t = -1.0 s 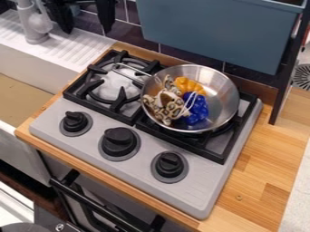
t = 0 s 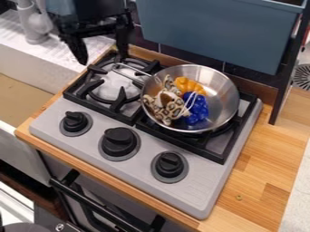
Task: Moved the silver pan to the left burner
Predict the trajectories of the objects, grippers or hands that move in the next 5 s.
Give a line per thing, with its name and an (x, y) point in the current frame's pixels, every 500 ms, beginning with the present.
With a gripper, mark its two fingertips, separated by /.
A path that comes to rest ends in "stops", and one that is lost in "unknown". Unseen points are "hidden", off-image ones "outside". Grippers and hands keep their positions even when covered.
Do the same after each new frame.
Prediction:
silver pan: (189, 98) (189, 98) (189, 98) (189, 98) (189, 97) (187, 87) (161, 86) (131, 89) (108, 90) (104, 90) (104, 90)
leopard plush toy: (166, 103) (166, 103) (167, 103) (169, 104) (171, 103) (173, 96) (147, 96) (114, 97) (89, 98) (86, 99) (86, 98)
orange toy croissant: (189, 87) (189, 87) (189, 87) (189, 87) (188, 86) (183, 77) (161, 76) (133, 79) (110, 80) stops
blue toy grapes: (195, 108) (195, 108) (196, 108) (197, 108) (199, 107) (198, 97) (173, 97) (142, 98) (118, 99) stops
black gripper: (84, 64)/(123, 58) (103, 82)/(144, 75) (119, 95)/(156, 88) (130, 101)/(157, 94) (139, 103)/(152, 98) (138, 96)/(148, 93) (113, 96)/(123, 93) (84, 96)/(94, 93) (63, 97)/(73, 92) (50, 95)/(75, 88) (50, 85)/(86, 73)

